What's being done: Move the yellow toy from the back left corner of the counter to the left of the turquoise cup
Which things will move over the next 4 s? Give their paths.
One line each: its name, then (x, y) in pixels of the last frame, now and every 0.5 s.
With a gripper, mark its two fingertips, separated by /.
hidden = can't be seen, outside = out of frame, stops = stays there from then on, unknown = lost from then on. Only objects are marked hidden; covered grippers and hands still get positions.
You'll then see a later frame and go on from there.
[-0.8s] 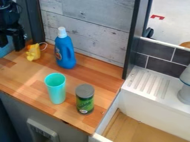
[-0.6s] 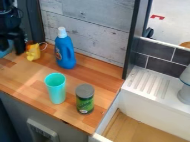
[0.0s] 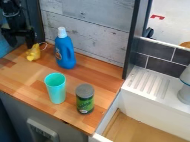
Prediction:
yellow plush toy: (34, 52) (33, 52) (31, 49) (29, 46) (18, 50) (23, 66) (25, 77) (22, 82) (20, 85)
black robot gripper: (13, 46)/(30, 48) (25, 50)/(40, 52) (24, 49)/(38, 50) (23, 48)/(35, 49) (14, 53)/(24, 54) (18, 68)/(29, 71) (21, 79)/(31, 82) (16, 84)/(28, 87) (13, 88)/(26, 90)

